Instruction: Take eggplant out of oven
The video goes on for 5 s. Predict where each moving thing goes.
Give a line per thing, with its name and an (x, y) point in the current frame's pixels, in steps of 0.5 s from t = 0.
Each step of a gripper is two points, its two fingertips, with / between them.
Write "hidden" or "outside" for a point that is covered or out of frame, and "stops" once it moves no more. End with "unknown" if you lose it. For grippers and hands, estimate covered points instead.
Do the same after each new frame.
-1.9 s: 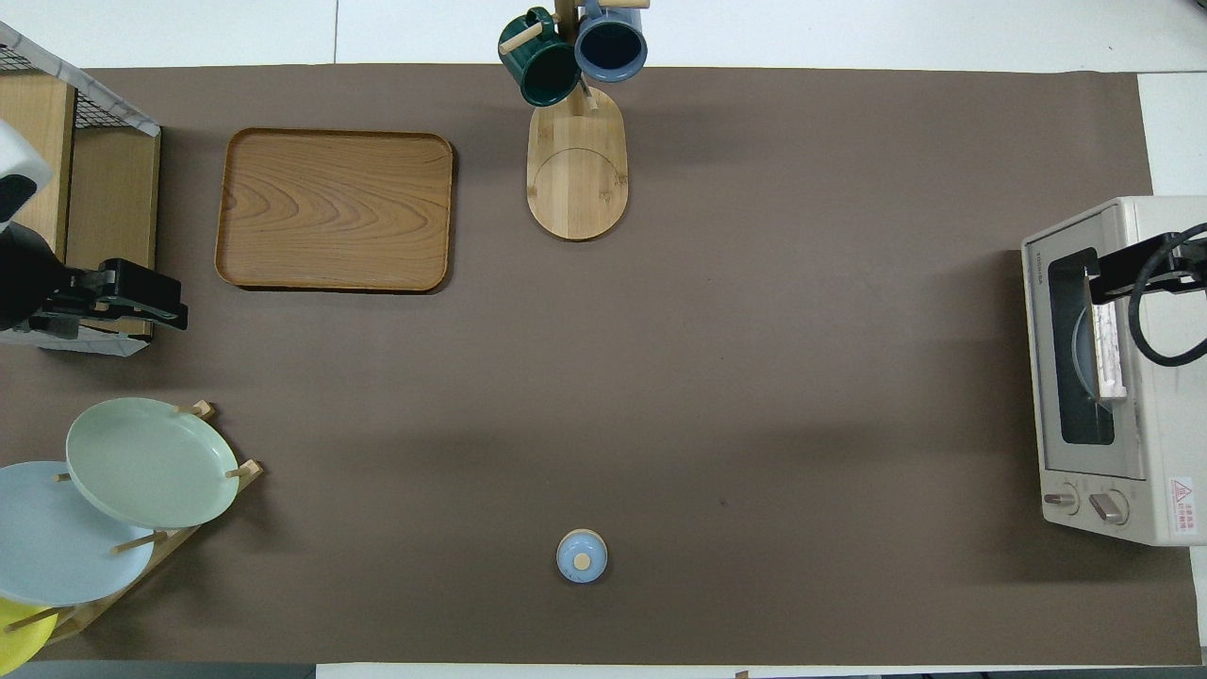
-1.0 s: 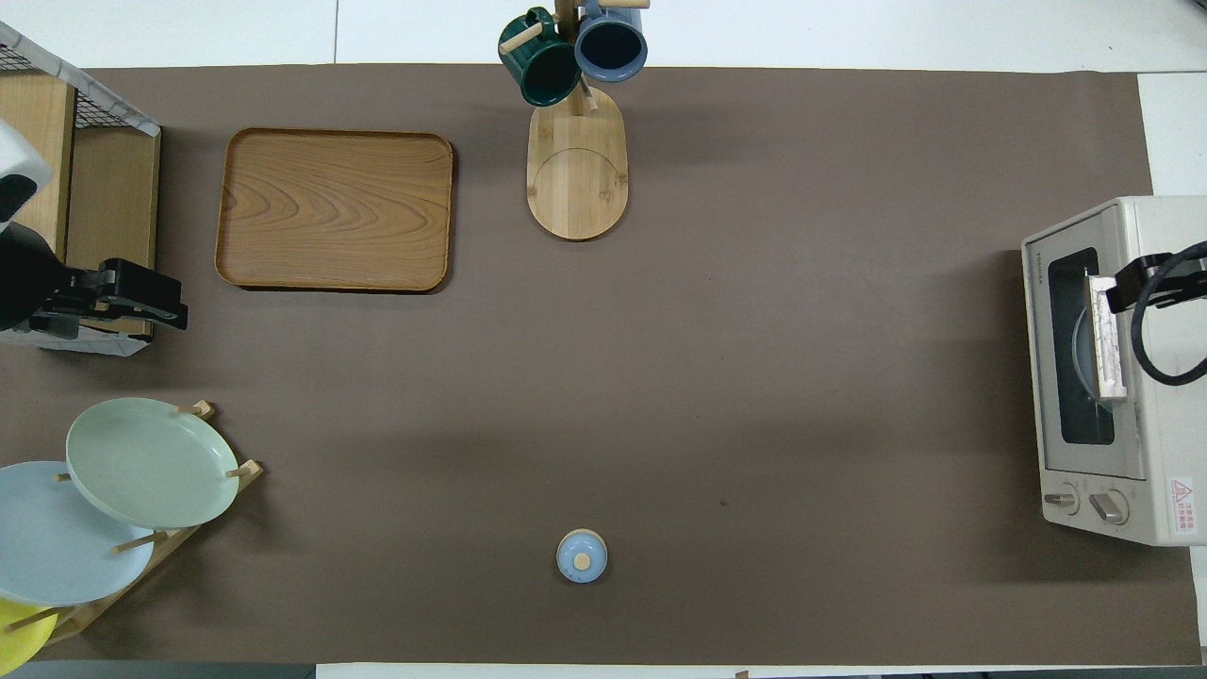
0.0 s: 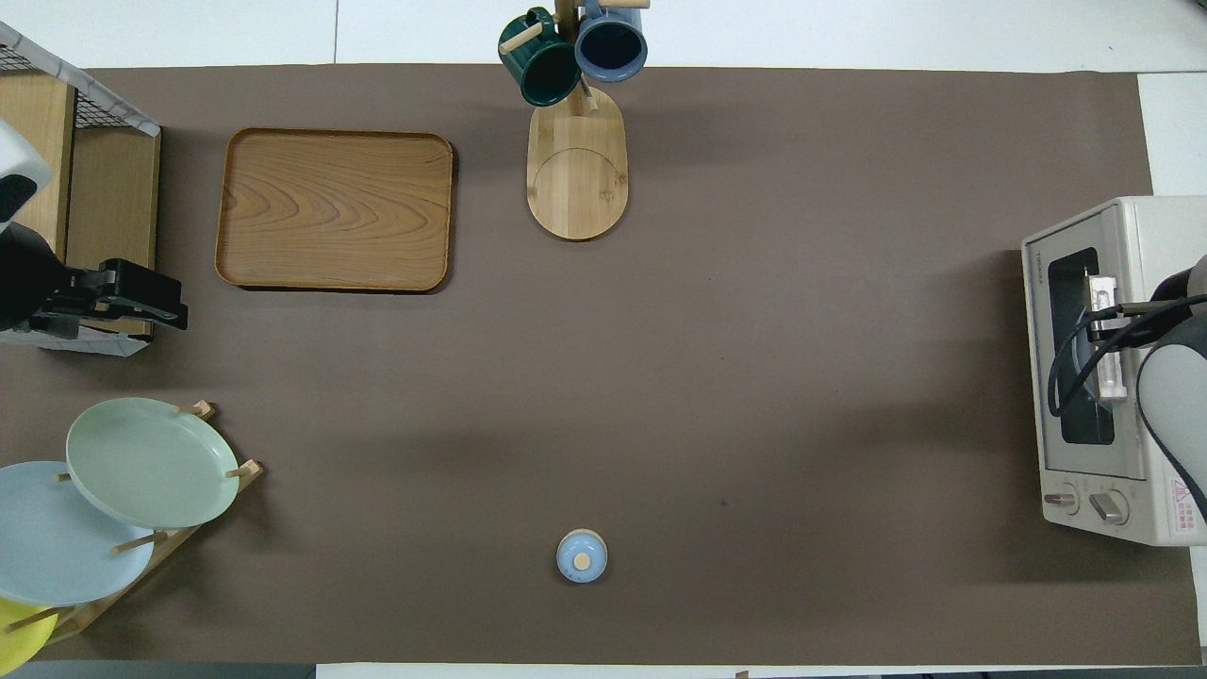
toaster oven door: (1088, 341) (1087, 341) (1085, 341) (1073, 342) (1026, 346) (995, 350) (979, 354) stops
robot's right gripper: (1108, 342)/(1107, 342) (1105, 346)/(1104, 346) (1090, 344)/(1089, 344) (1070, 344)/(1069, 344) (979, 340)/(978, 340) (926, 333)/(925, 333) (904, 333)/(903, 334) (926, 318)/(903, 321) (1000, 323)/(938, 331) (992, 343)/(945, 349) (978, 347)/(974, 348)

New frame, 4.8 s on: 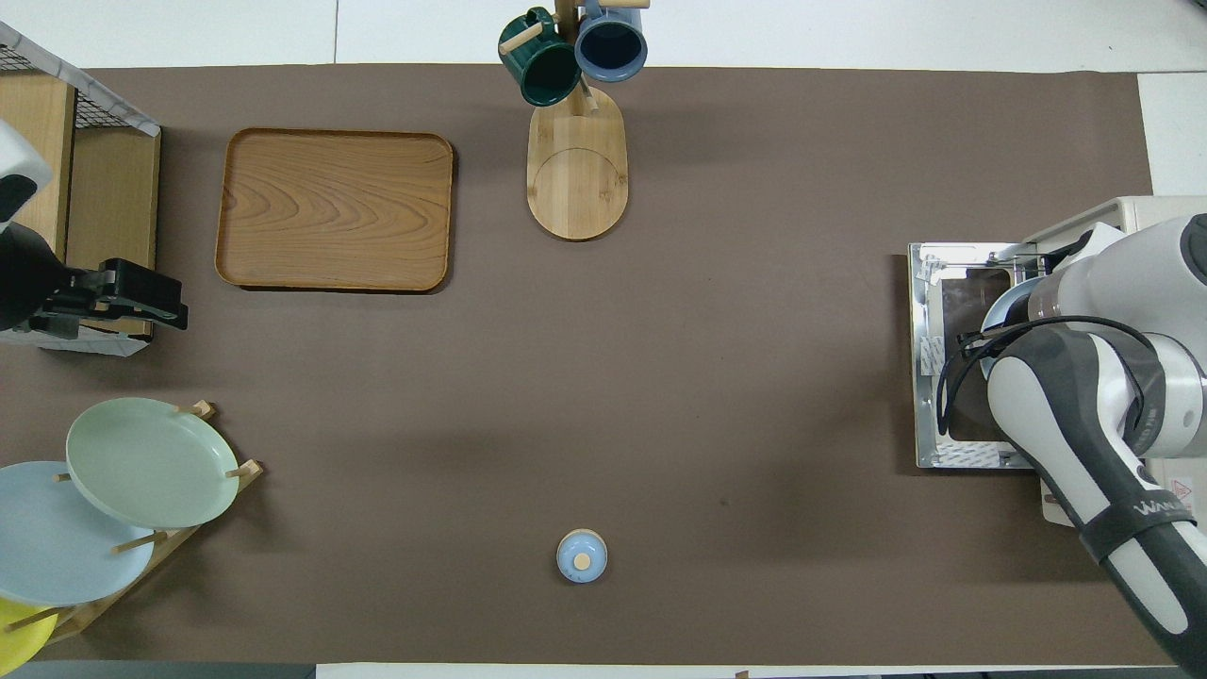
light blue plate: (1052, 343) (1011, 319) hidden (702, 362) (588, 384) (581, 388) stops
dark purple eggplant: hidden hidden hidden (722, 353) (611, 377) (591, 386) (579, 392) stops
robot's left gripper: (174, 315)/(71, 324) (174, 315)/(71, 324) (172, 315)/(69, 324) (168, 313)/(65, 324) (150, 301)/(47, 314) (143, 297)/(40, 311) (144, 289)/(41, 303) (198, 278)/(99, 293) (430, 276)/(350, 294) (562, 286)/(499, 318) (585, 323)/(527, 355)
robot's right gripper: (991, 348)/(964, 353) (936, 340)/(934, 340) (808, 351)/(806, 351) (639, 375)/(638, 375) (518, 394)/(517, 395) (513, 388)/(499, 389) (581, 345)/(565, 346) (792, 304)/(791, 304) (857, 319)/(856, 319) (890, 332)/(890, 332) (904, 333)/(903, 334)

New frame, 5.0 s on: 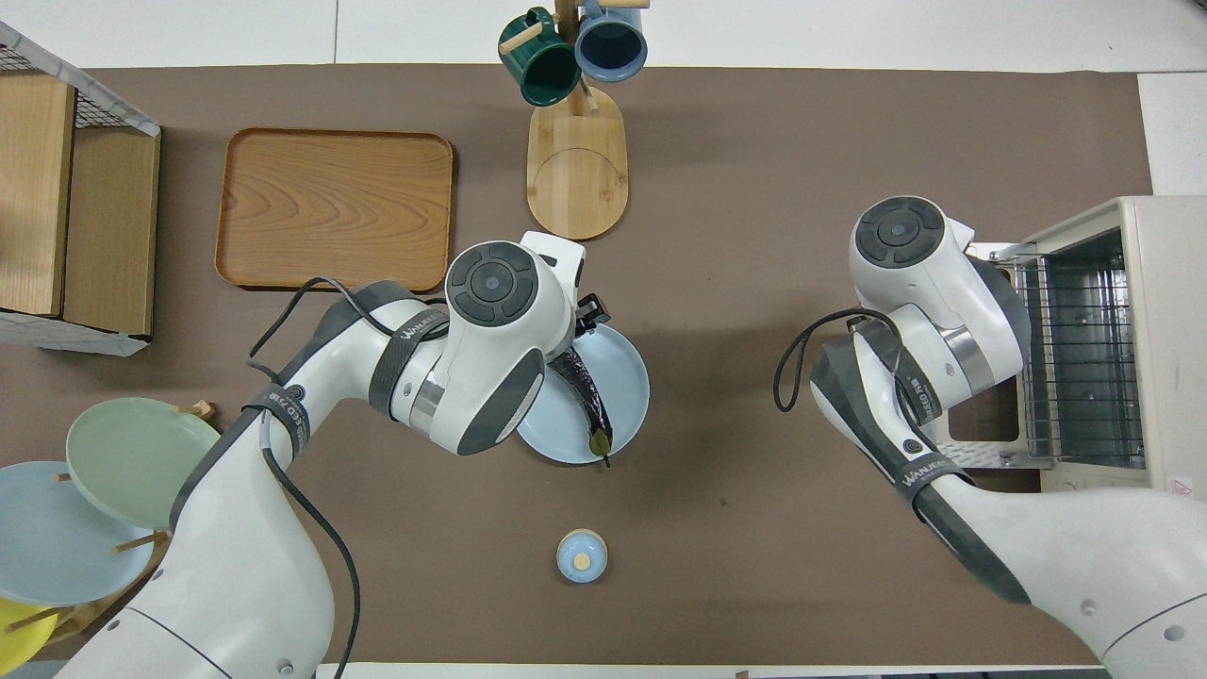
toaster oven door: (977, 355) (1021, 348) (1047, 344) (1065, 343) (1083, 342) stops
dark purple eggplant: (579, 392) (579, 392) (529, 367) (453, 329) (378, 290) (346, 257) (332, 226) stops
robot's left gripper: (584, 322)/(525, 354) (586, 335)/(529, 365) (583, 348)/(545, 368) (569, 340)/(543, 355) (409, 243)/(379, 254) (339, 193)/(310, 201) (335, 183)/(307, 191) (337, 180)/(309, 186) (338, 173)/(276, 186) (239, 157)/(160, 176) (172, 233)/(74, 254)
robot's right gripper: (903, 334)/(902, 334) (960, 324)/(960, 324) (1113, 316)/(1113, 317) (1104, 317)/(1103, 317) (1110, 323)/(1064, 330) (1160, 300)/(1057, 316) (1159, 301)/(1055, 315) (1162, 298)/(1057, 311) (1166, 298)/(1061, 311) (1182, 303)/(1076, 306) (1185, 302)/(1078, 301)

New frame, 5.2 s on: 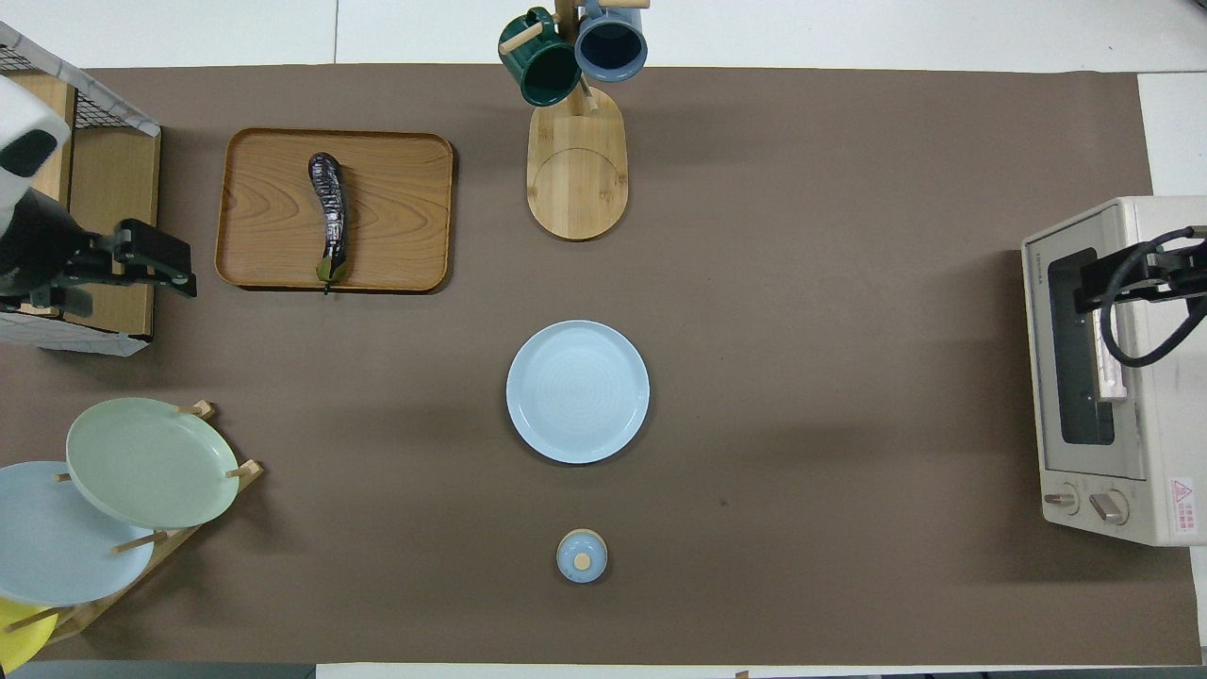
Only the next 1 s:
robot's left gripper: (185, 286)/(86, 304) (197, 335)/(101, 343) (139, 325)/(36, 337)

